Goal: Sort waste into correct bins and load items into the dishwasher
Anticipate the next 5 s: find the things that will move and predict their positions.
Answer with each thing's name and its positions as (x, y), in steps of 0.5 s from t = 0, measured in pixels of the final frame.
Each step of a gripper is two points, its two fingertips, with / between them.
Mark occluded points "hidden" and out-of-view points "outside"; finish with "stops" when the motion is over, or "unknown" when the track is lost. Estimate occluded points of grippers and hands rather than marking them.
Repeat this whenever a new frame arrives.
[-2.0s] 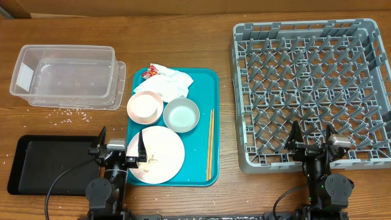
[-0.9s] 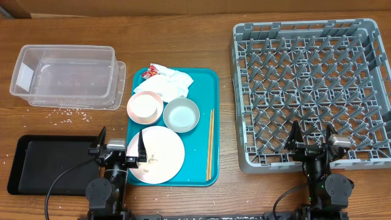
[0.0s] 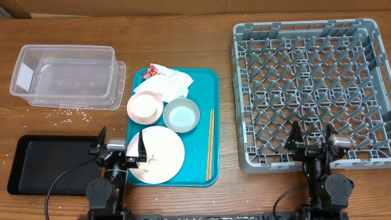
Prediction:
robot's left gripper: (106, 128)/(139, 130) (106, 128)/(139, 130) (106, 128)/(139, 130) (106, 128)/(139, 130) (106, 128)/(139, 130) (106, 128)/(139, 130) (105, 127)/(139, 129) (149, 130)/(170, 157) (148, 100)/(172, 127) (124, 63)/(156, 74) (141, 58)/(175, 65)

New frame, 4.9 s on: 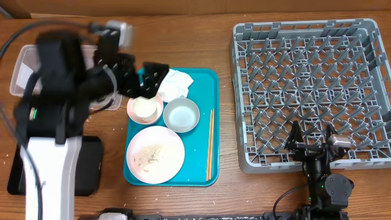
white paper napkin: (161, 86) (161, 86) (161, 86) (161, 86) (166, 89) (157, 65) (118, 58) (86, 71) (90, 81) stops
red wrapper: hidden (151, 72) hidden hidden hidden hidden hidden (64, 85) stops
robot's left gripper: (136, 59)/(168, 67) (157, 53)/(189, 61) (157, 72)/(185, 79) (161, 86)/(178, 88) (168, 91)/(168, 91) (165, 54)/(165, 54) (104, 41)/(104, 41) (71, 65)/(75, 59) (115, 55)/(133, 39) (166, 66)/(192, 67) (173, 83)/(178, 83)

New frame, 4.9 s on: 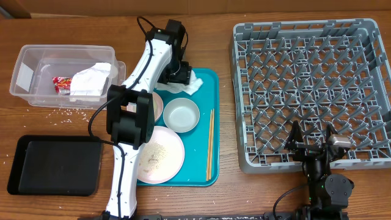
white paper napkin: (180, 81) (133, 41) (91, 50) (77, 75) (78, 80) stops
robot's left gripper: (168, 82)/(185, 83) (162, 52)/(162, 52) (71, 51)/(71, 51) (66, 80)/(82, 61) (55, 65)/(73, 40) (61, 71)/(102, 53) (131, 123)/(168, 119) (165, 142)/(200, 142) (83, 132)/(118, 111) (33, 159)/(56, 123) (32, 166)/(46, 127)
robot's right gripper: (296, 121)/(329, 125) (296, 121)/(329, 125) (296, 121)/(329, 125) (296, 121)/(329, 125) (296, 121)/(329, 125) (296, 121)/(329, 125) (296, 121)/(329, 125) (296, 121)/(329, 125) (296, 121)/(329, 125) (296, 121)/(329, 125) (286, 123)/(315, 122)

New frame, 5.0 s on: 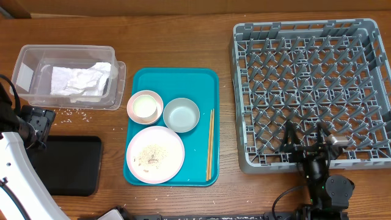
wooden chopstick: (209, 145) (209, 145) (209, 145) (209, 145) (209, 145) (209, 145) (209, 145) (207, 146) (211, 138) (240, 98) (254, 78)
robot's right gripper: (286, 123)/(315, 122) (289, 145)/(288, 125) (288, 99)/(302, 93) (205, 119)/(235, 109) (184, 145)/(210, 133) (199, 141)/(215, 140) (199, 145)/(212, 144) (201, 146)/(209, 146) (209, 147)/(210, 147) (242, 87)/(242, 87) (256, 82)/(260, 82)

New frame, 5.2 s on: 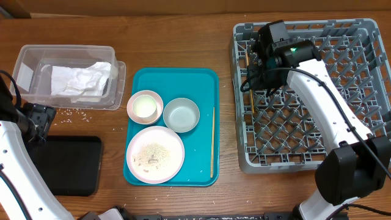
wooden chopstick: (213, 142) (213, 142) (213, 142) (212, 142) (212, 142) (226, 121) (260, 69) (261, 66) hidden hidden hidden
robot's right gripper: (253, 83)/(260, 82) (223, 109)/(233, 109) (202, 151)/(211, 151) (205, 150)/(215, 150) (209, 153)/(213, 153) (210, 133)/(210, 133) (264, 73)/(264, 73) (257, 83)/(262, 83) (223, 87)/(242, 88) (174, 107)/(203, 101) (191, 111)/(205, 110)

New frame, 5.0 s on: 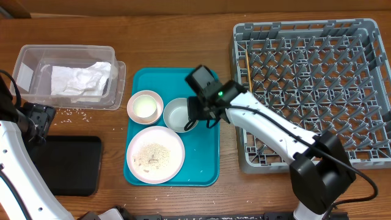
grey bowl: (181, 115) (181, 115) (196, 124) (197, 125) (197, 125) (194, 121) (274, 53) (277, 64) (290, 72) (294, 82) (296, 91)
robot's right gripper: (191, 111)/(205, 110) (195, 122)/(208, 122) (213, 130)/(223, 130) (180, 108)/(193, 106) (176, 130)/(186, 128) (178, 123)/(178, 123) (262, 47)/(262, 47) (276, 59)/(276, 59) (297, 64)/(297, 65) (329, 47)/(340, 56) (196, 62)/(213, 60)

